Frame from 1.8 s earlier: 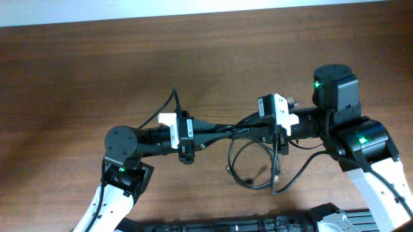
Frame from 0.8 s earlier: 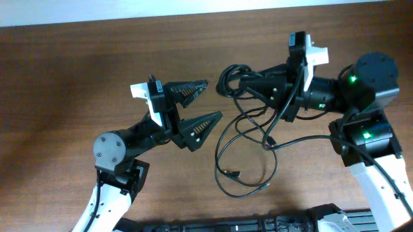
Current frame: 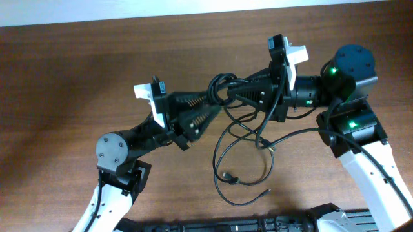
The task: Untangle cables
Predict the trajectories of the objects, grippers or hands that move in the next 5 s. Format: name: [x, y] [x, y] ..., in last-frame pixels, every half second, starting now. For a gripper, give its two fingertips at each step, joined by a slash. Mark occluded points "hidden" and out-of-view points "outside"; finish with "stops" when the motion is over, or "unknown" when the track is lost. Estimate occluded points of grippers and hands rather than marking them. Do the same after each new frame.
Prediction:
long black cable: [236, 111] [236, 109] [227, 105] [232, 109] [237, 113] [240, 113] [241, 104] [239, 94] [237, 90] [234, 90] [232, 94]
black USB cable: [239, 132] [236, 122] [228, 115] [232, 115] [233, 121] [235, 122] [241, 112] [242, 104] [241, 102] [238, 101] [236, 104]
short black USB cable: [236, 146] [245, 138] [242, 136] [245, 138] [247, 139] [247, 140] [247, 139] [246, 137] [246, 135] [243, 134] [241, 133]
robot's left gripper: [215, 94]/[219, 106] [216, 100]/[216, 100] [200, 93]/[200, 93] [218, 100]/[218, 100] [222, 100]/[222, 100] [214, 90]/[214, 90] [221, 95]/[229, 110] [231, 101]/[240, 121] [228, 93]/[240, 111] [217, 82]/[229, 98] [223, 92]/[224, 92]
robot's right gripper: [229, 90]/[229, 90] [227, 96]/[237, 76] [229, 88]/[245, 84] [221, 86]/[232, 85] [234, 78]/[246, 78] [240, 69]/[250, 87] [237, 87]/[237, 87] [235, 85]/[235, 85] [232, 82]/[232, 82] [227, 85]/[227, 85] [220, 84]/[233, 86]

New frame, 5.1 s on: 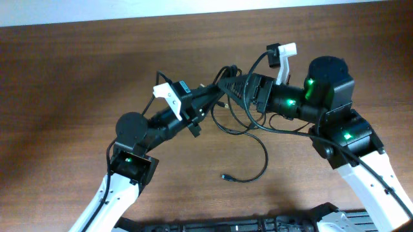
long black cable: [232, 95] [231, 94] [228, 97] [223, 102] [222, 105] [226, 114] [232, 90] [231, 86] [228, 88] [224, 90] [219, 88]
black USB cable: [236, 104] [235, 104] [232, 107] [227, 113] [224, 118] [232, 132] [232, 120] [229, 117] [226, 118] [223, 118] [221, 115]
robot's left gripper: [219, 89]/[220, 89] [216, 84]/[217, 85] [218, 86]/[218, 87] [220, 88]/[220, 88] [214, 79]/[214, 79] [219, 87]/[222, 94] [223, 87]/[233, 101] [225, 85]/[234, 96] [220, 77]/[229, 87] [220, 80]/[220, 81] [215, 79]/[215, 79]
robot's right gripper: [221, 82]/[235, 85] [233, 78]/[246, 81] [231, 79]/[244, 82] [241, 90]/[259, 93] [233, 107]/[245, 86] [229, 107]/[229, 106] [249, 71]/[249, 71] [247, 71]/[247, 71] [234, 83]/[235, 83] [258, 75]/[271, 59] [224, 105]/[233, 74]

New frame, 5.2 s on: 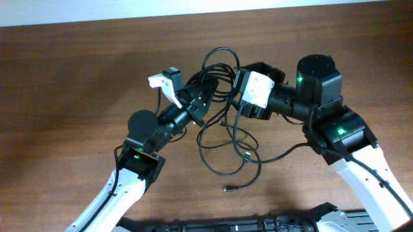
long black cable: [218, 88] [216, 90] [204, 90] [207, 89] [208, 93] [209, 97] [209, 98] [211, 99] [209, 97] [198, 94] [209, 103]
black USB cable: [221, 115] [217, 119] [204, 114] [203, 112] [204, 114] [204, 117] [203, 121] [204, 123] [207, 120] [199, 112] [210, 122]
short black USB cable: [234, 133] [234, 134] [227, 132] [226, 131] [226, 133] [227, 135] [226, 136] [227, 137] [227, 135] [224, 130] [230, 136]
robot's left gripper: [216, 80]/[216, 80] [219, 80]/[220, 81] [200, 76]/[201, 76] [187, 72]/[188, 72] [197, 80]/[198, 80] [199, 82]/[199, 83] [201, 86]/[201, 86] [200, 82]/[200, 83] [192, 84]/[193, 84] [181, 83]/[181, 83] [202, 96]/[202, 96]
robot's right gripper: [226, 96]/[235, 69] [226, 95]/[229, 85] [234, 96]/[234, 95] [237, 103]/[254, 80] [219, 115]/[225, 89] [213, 122]/[219, 90] [210, 115]/[218, 86] [209, 110]/[210, 106] [211, 100]/[211, 100] [228, 90]/[260, 66] [221, 91]/[251, 66]

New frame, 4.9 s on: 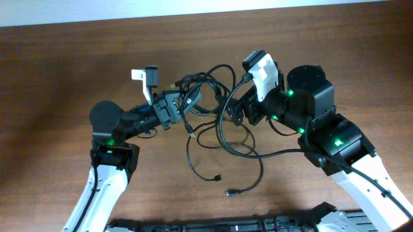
long black cable: [208, 103] [212, 104] [219, 110] [217, 112] [205, 92] [229, 98] [216, 81] [190, 106] [181, 117] stops
black USB cable: [208, 122] [215, 122] [221, 124] [218, 126] [210, 111] [232, 113] [245, 97] [223, 118] stops
short black USB cable: [229, 136] [232, 135] [236, 136] [233, 138] [223, 126] [236, 132] [253, 110] [214, 128] stops
robot's left gripper: [199, 93]/[199, 93] [203, 97]/[203, 97] [212, 105]/[212, 105] [209, 97]/[209, 98] [188, 68]/[188, 68] [222, 75]/[222, 76] [204, 70]/[205, 70] [167, 107]/[197, 112] [126, 106]/[166, 115] [109, 106]/[152, 117] [109, 106]/[152, 117]
robot's right gripper: [218, 96]/[245, 70] [218, 82]/[248, 56] [221, 63]/[256, 38] [223, 101]/[245, 75] [239, 83]/[262, 56] [241, 76]/[267, 55] [288, 62]/[327, 59] [288, 68]/[328, 64] [244, 88]/[271, 76] [206, 109]/[229, 121] [185, 121]/[201, 136]

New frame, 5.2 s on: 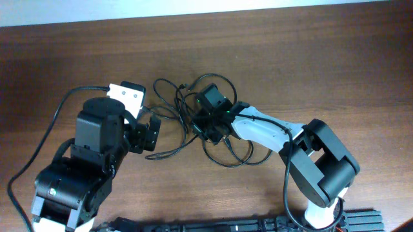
long black cable: [181, 117] [198, 106] [229, 88] [256, 70] [251, 58] [195, 77] [297, 81] [381, 124] [386, 132] [390, 135] [393, 136]
black USB cable: [219, 118] [230, 114] [246, 109] [259, 106] stops
short black USB cable: [212, 129] [218, 127] [225, 125] [229, 124] [221, 127] stops
robot's right gripper: [193, 132]/[193, 133] [237, 55]/[237, 55] outside outside outside outside outside outside outside [391, 73]/[407, 89] [272, 79]/[294, 69]

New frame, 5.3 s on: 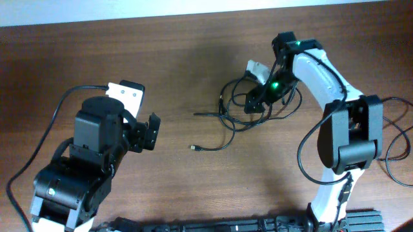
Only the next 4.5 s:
black USB cable: [259, 106] [248, 55] [268, 66] [256, 83] [231, 97] [239, 64] [248, 72] [274, 68] [278, 72] [284, 81]
short black USB cable: [221, 127] [226, 77] [231, 87] [232, 93] [239, 98] [210, 100] [223, 103] [225, 104] [243, 100] [256, 74]
robot's left gripper: [109, 105]/[152, 115] [109, 104]/[152, 115] [109, 105]/[152, 116] [109, 104]/[152, 115] [109, 104]/[152, 115] [109, 104]/[152, 115] [144, 92]/[179, 118] [223, 100]/[231, 125] [238, 103]/[238, 105] [244, 58]/[244, 58]
robot's right gripper: [246, 111]/[262, 100] [259, 28]/[260, 27] outside [256, 44]/[256, 44] [205, 77]/[205, 77] [278, 11]/[278, 11] [279, 11]/[279, 11] [317, 32]/[317, 32] [320, 39]/[320, 39] [300, 52]/[300, 52]

